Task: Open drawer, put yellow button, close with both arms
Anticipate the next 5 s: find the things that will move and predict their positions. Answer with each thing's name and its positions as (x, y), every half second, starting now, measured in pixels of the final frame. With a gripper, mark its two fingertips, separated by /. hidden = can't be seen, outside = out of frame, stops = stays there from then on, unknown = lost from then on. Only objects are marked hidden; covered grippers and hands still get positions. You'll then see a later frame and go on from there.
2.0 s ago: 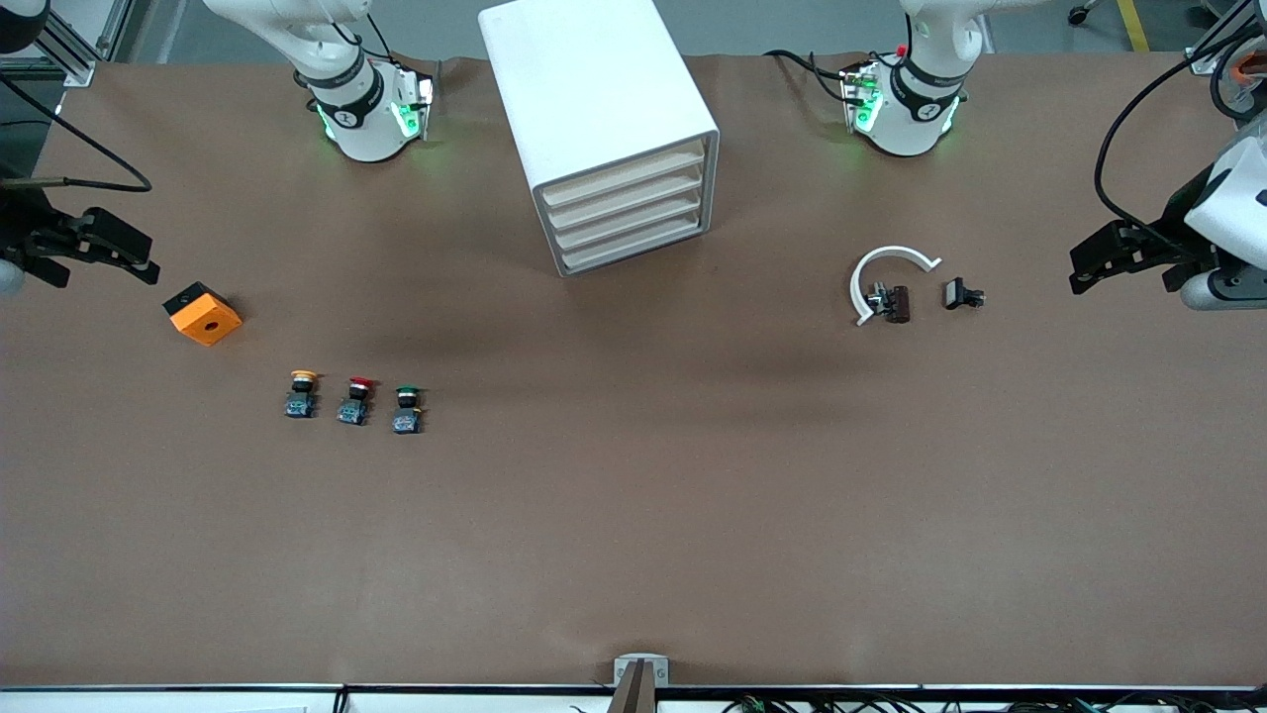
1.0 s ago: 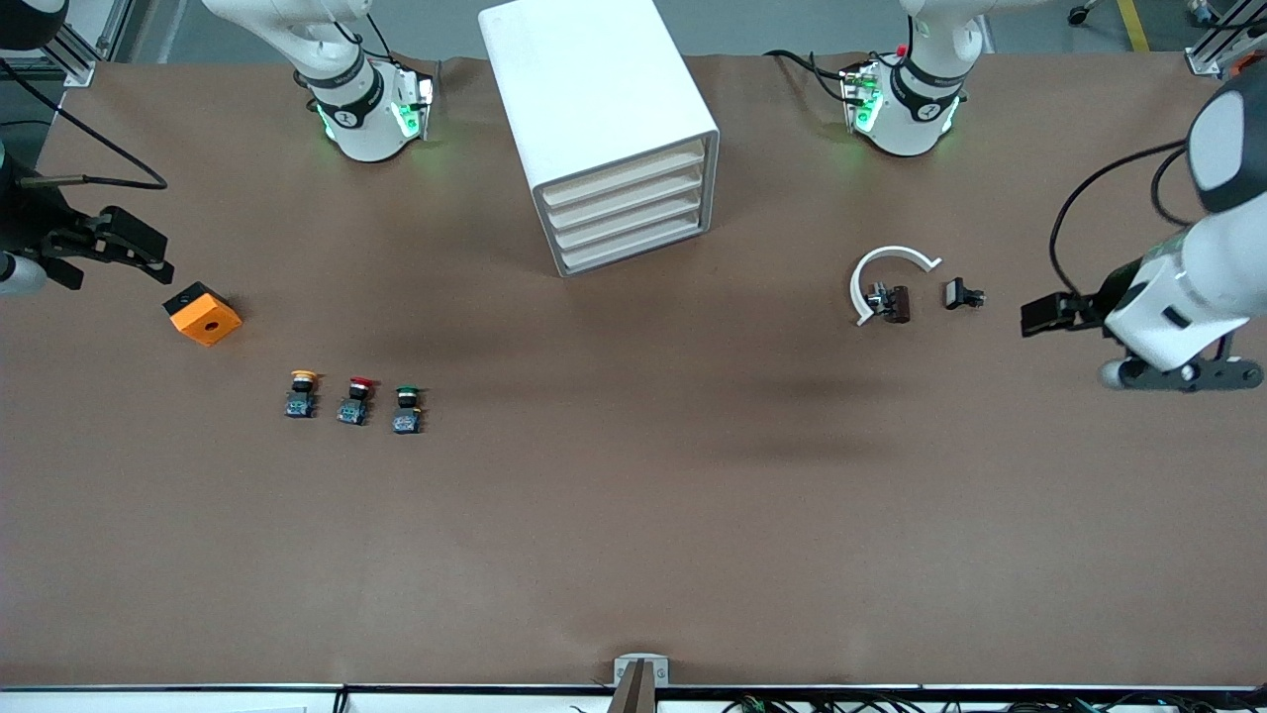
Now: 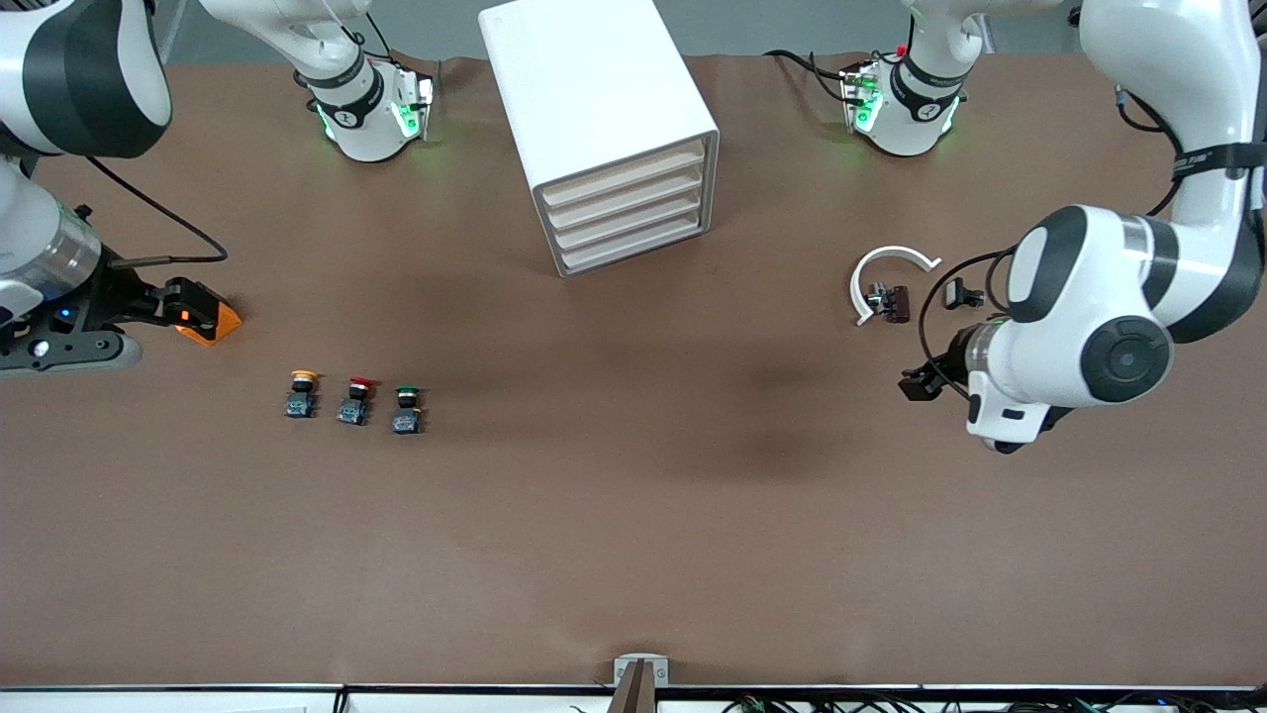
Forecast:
yellow push button: (301, 394) (301, 394) (301, 394) (301, 394) (301, 394) (301, 394) (301, 403) (304, 391) (325, 369) (402, 322) (479, 275)
robot's left gripper: (909, 375)/(960, 336) (850, 353)/(871, 296) (818, 340)/(821, 283) (799, 336)/(801, 281) (759, 310)/(759, 257) (726, 288)/(722, 240) (707, 265)/(701, 222) (673, 229)/(666, 186) (662, 215)/(656, 175) (648, 192)/(643, 158) (641, 173)/(639, 162)
robot's right gripper: (124, 340)/(208, 333) (186, 385)/(259, 377) (223, 433)/(284, 427) (240, 416)/(294, 414) (262, 399)/(313, 396) (281, 395)/(316, 392) (290, 403)/(312, 401) (276, 408)/(301, 405) (313, 364)/(341, 365) (403, 306)/(431, 313) (481, 266)/(507, 278)

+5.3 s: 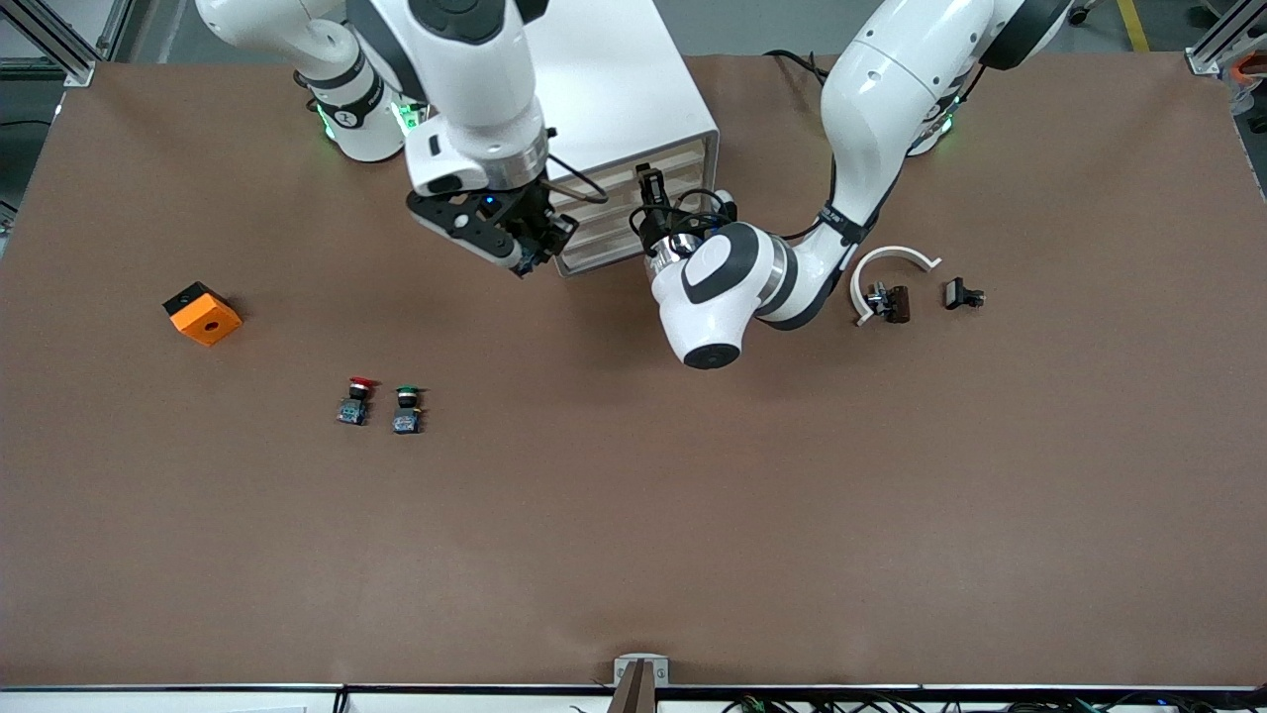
yellow push button: (531, 244) (558, 237) (566, 236) (569, 234) (584, 227) (617, 219) (642, 215) (652, 209) (653, 214) stops
white drawer: (608, 117) (609, 119) (613, 131) (625, 164) (636, 192) (639, 202) stops
robot's left gripper: (641, 171)/(640, 165) (641, 173)/(640, 166) (643, 176)/(642, 169) (661, 209)/(660, 203) (674, 235)/(673, 229) (691, 260)/(689, 247) (723, 308)/(715, 268) (754, 340)/(745, 297) (779, 356)/(770, 312) (801, 374)/(801, 321) (860, 401)/(883, 342)
robot's right gripper: (523, 241)/(548, 254) (552, 229)/(576, 243) (554, 232)/(577, 247) (554, 235)/(578, 249) (575, 225)/(598, 239) (619, 217)/(639, 233) (636, 210)/(654, 228) (646, 203)/(663, 221) (643, 208)/(660, 227) (634, 189)/(673, 230) (541, 180)/(599, 217)

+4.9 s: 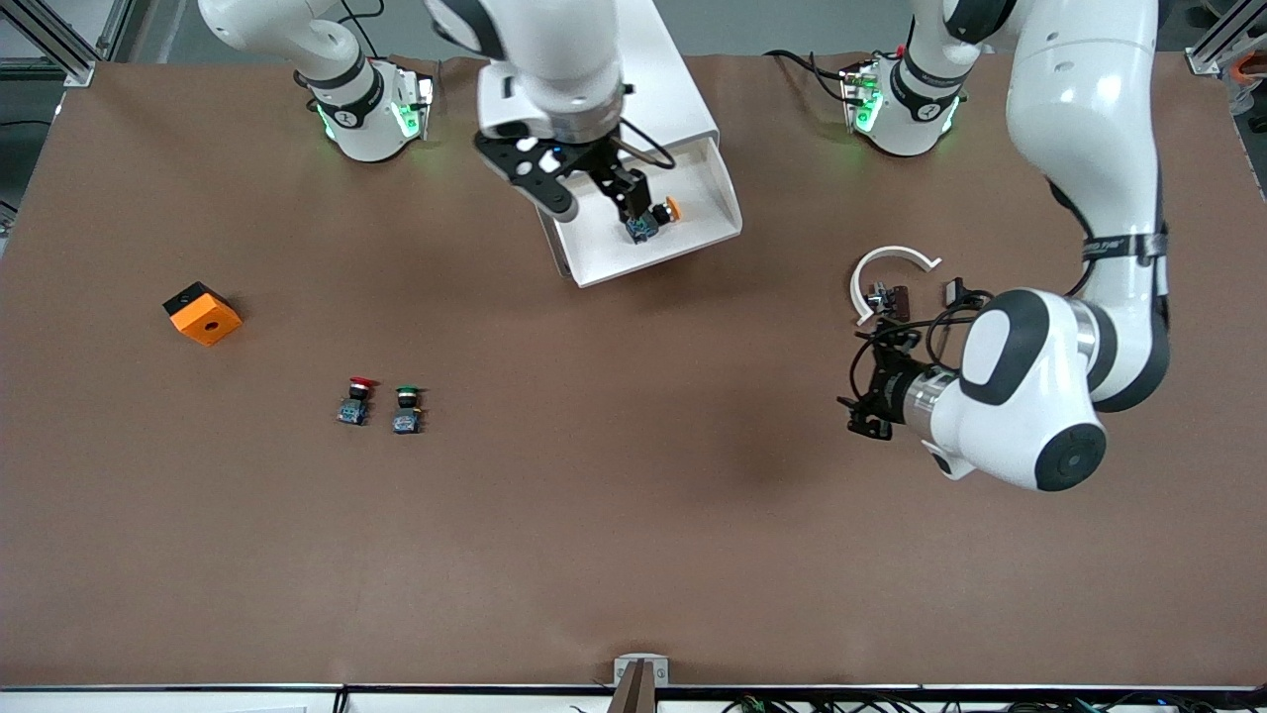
white drawer: (639, 202) (639, 202) (639, 202) (639, 202) (639, 202) (639, 202) (639, 202) (639, 202) (639, 202) (634, 191) (625, 170)
robot's left gripper: (840, 395)/(855, 335) (910, 412)/(955, 362) (953, 401)/(1017, 365) (1004, 374)/(1080, 345) (874, 351)/(949, 338) (777, 354)/(843, 348) (706, 335)/(765, 322) (668, 309)/(725, 295) (645, 286)/(701, 272) (630, 270)/(686, 257) (614, 252)/(670, 240)
robot's right gripper: (574, 173)/(626, 215) (404, 223)/(478, 241) (251, 274)/(329, 275) (205, 282)/(283, 278) (166, 265)/(243, 257) (106, 249)/(186, 245) (101, 248)/(181, 244) (62, 244)/(144, 242) stops

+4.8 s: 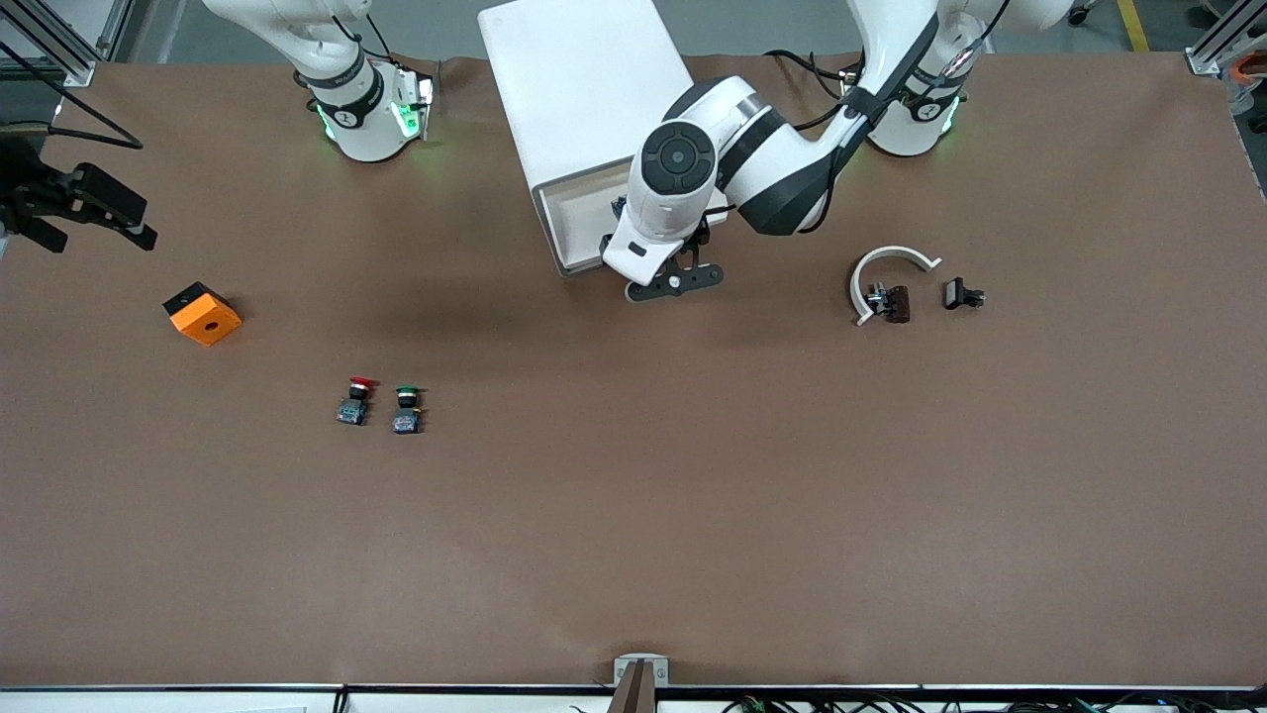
white drawer: (630, 182) (619, 153) (614, 136) (610, 125) stops
robot's left gripper: (621, 259)/(677, 247) (600, 232)/(655, 219) (593, 217)/(646, 202) (588, 204)/(640, 187) (598, 235)/(650, 212) (727, 367)/(775, 329) (900, 423)/(948, 378) (1031, 377)/(1101, 343) (1125, 278)/(1213, 258) (1092, 225)/(1179, 217) (1043, 221)/(1130, 217)

